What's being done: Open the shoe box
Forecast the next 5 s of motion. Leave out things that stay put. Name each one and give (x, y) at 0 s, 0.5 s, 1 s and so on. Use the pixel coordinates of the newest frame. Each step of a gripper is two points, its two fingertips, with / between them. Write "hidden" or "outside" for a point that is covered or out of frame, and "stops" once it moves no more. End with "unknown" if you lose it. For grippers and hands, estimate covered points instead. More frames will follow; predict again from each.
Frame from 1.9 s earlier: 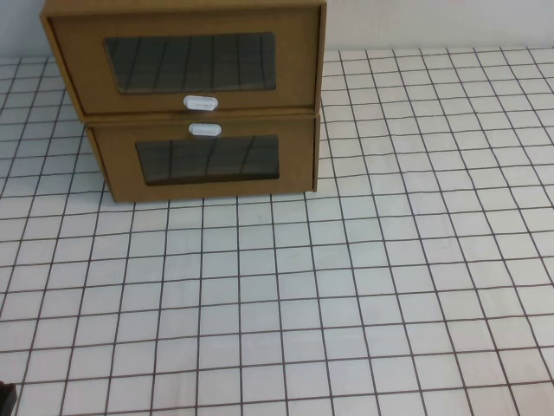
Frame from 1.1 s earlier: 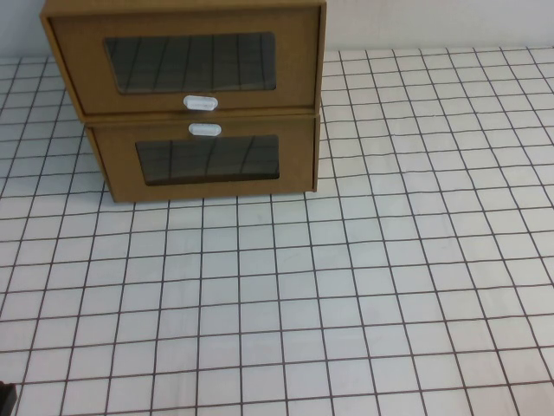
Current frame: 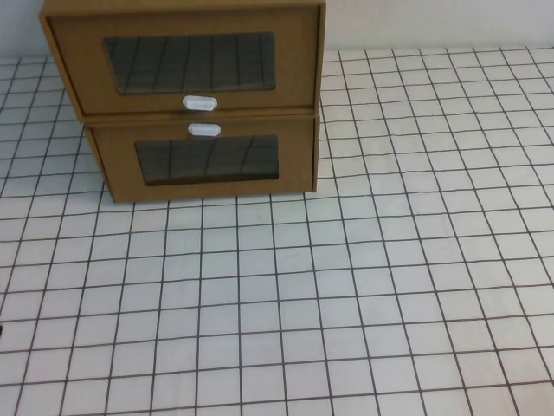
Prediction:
right gripper: outside outside outside outside outside outside outside (357, 210)/(355, 236) (279, 191)/(275, 213) (218, 165)/(213, 187) (203, 143)/(199, 169)

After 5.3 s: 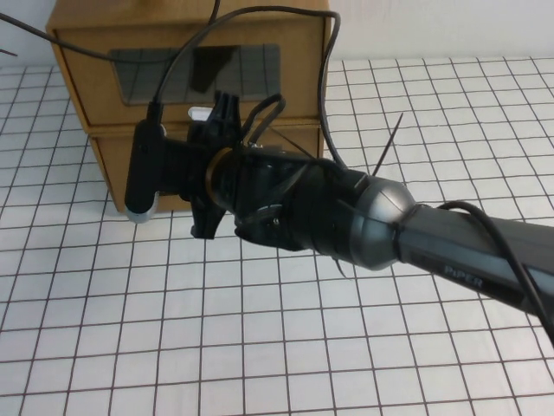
right gripper: (194, 130)/(190, 158) (205, 128)/(201, 156) (218, 121)/(214, 149) (199, 112)/(196, 139) (193, 109)/(191, 134) (201, 108)/(199, 130) (205, 108)/(202, 129) (202, 110)/(200, 130) (202, 110)/(201, 129) (205, 107)/(203, 127) (205, 108)/(203, 123)

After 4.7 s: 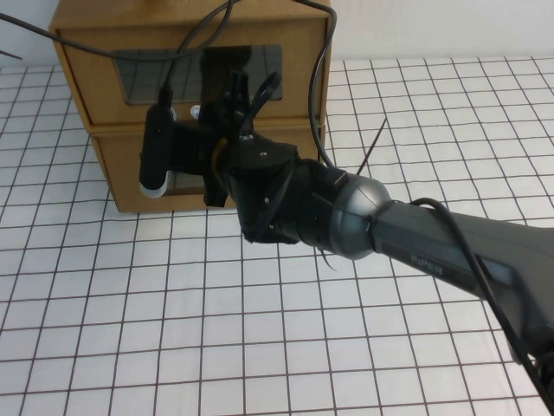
brown cardboard shoe box drawer: (193, 72) (193, 72) (196, 74) (193, 79) (189, 101) (191, 110) (191, 110) (191, 110) (191, 110) (192, 111) (195, 125)
right gripper: (205, 107)/(203, 127) (205, 108)/(203, 121) (205, 111)/(203, 122) (203, 124)/(201, 134) (214, 174)/(212, 185) (235, 232)/(234, 244) (208, 212)/(206, 227) (208, 203)/(206, 220) (202, 196)/(200, 214) (203, 196)/(202, 207) (206, 221)/(206, 231)

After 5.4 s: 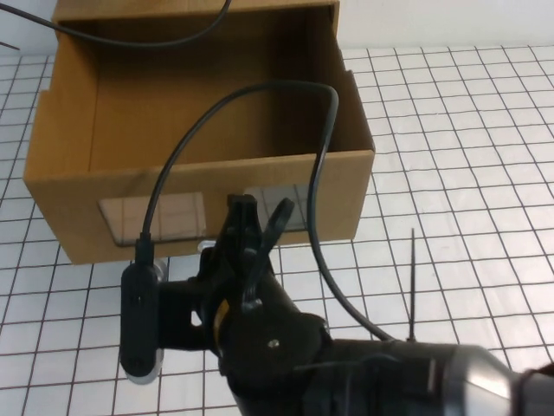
brown cardboard shoe box drawer: (198, 139) (193, 143) (189, 147) stops
right gripper: (209, 245)/(209, 256) (254, 227)/(250, 241) (338, 191)/(334, 209) (530, 104)/(535, 124) outside outside outside outside outside outside outside

